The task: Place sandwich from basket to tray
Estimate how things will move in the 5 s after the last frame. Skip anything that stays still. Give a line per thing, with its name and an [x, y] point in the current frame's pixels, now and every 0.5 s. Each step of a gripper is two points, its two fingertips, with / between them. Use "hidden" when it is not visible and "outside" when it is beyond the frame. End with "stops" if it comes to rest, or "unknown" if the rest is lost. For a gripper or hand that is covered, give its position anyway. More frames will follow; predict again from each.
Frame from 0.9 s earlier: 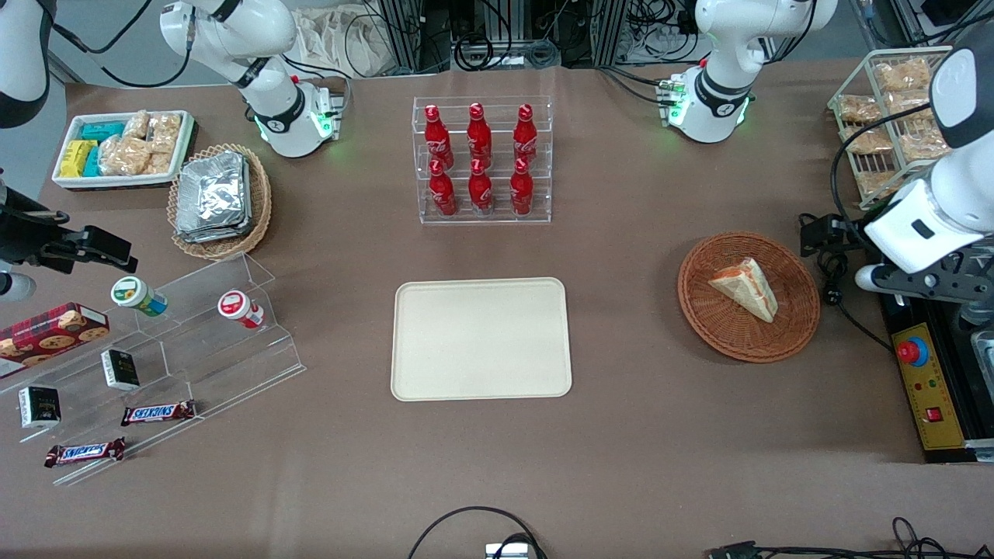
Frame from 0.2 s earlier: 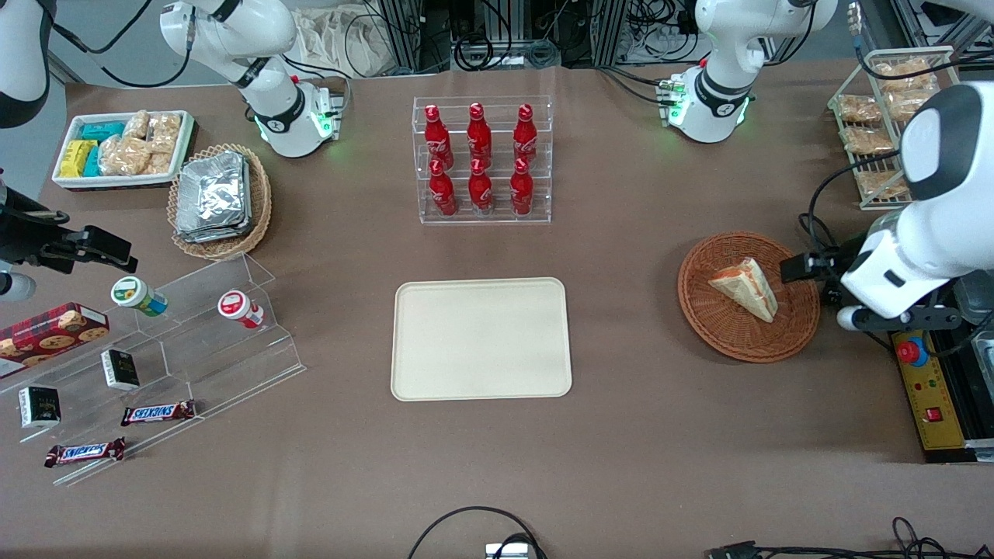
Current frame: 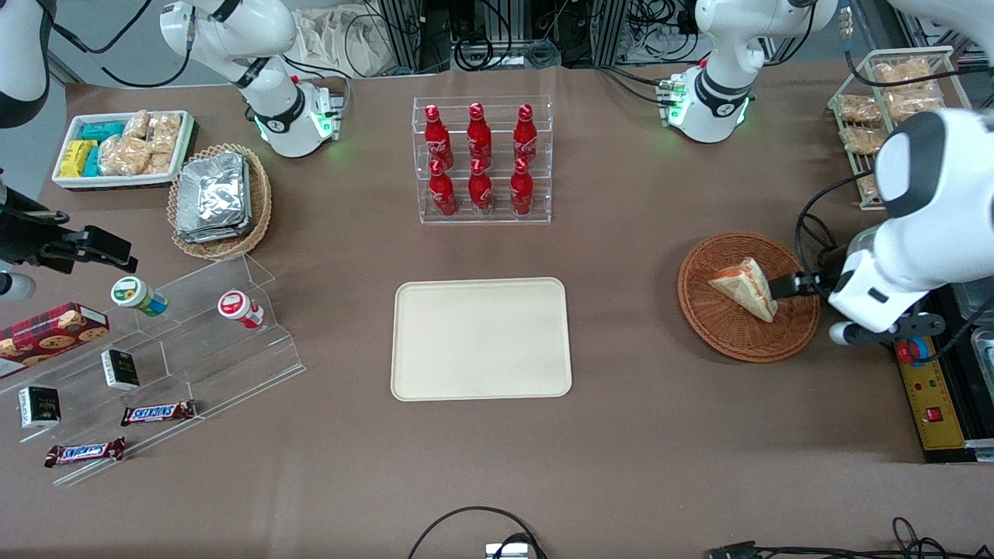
triangular sandwich: [747, 287] [747, 287] [747, 287] [747, 288] [755, 297] [710, 310] hidden hidden hidden hidden [548, 345]
gripper: [774, 296]/[827, 287] [736, 309]/[769, 283] [735, 297]/[762, 265] [735, 293]/[756, 268] [749, 293]/[758, 282] [723, 297]/[731, 290] [593, 301]/[603, 299] [544, 314]/[553, 314] [545, 328]/[557, 328] [536, 339]/[577, 331] [584, 326]/[631, 312]

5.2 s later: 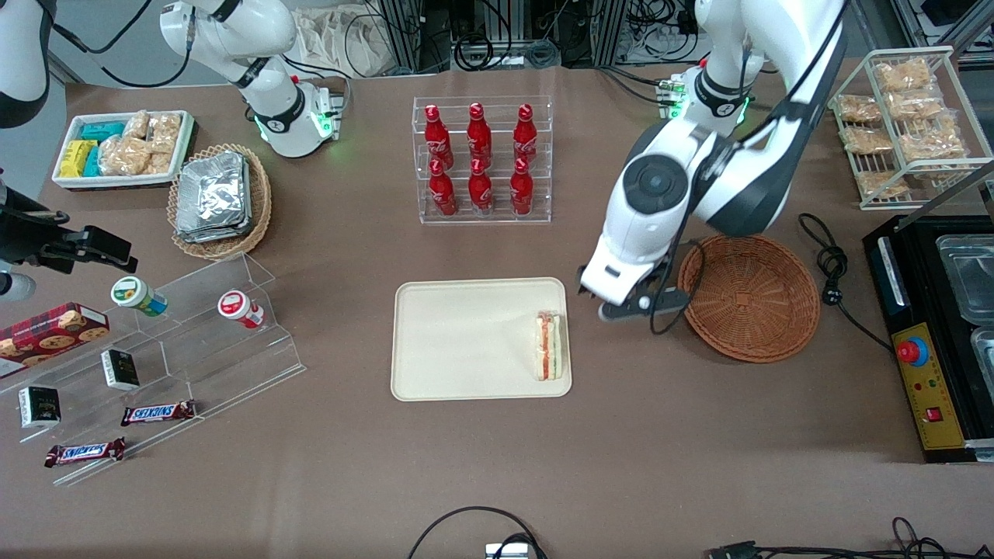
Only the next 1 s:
gripper: [595, 293]/[644, 284] [677, 258]/[732, 255] [752, 253]/[807, 252]

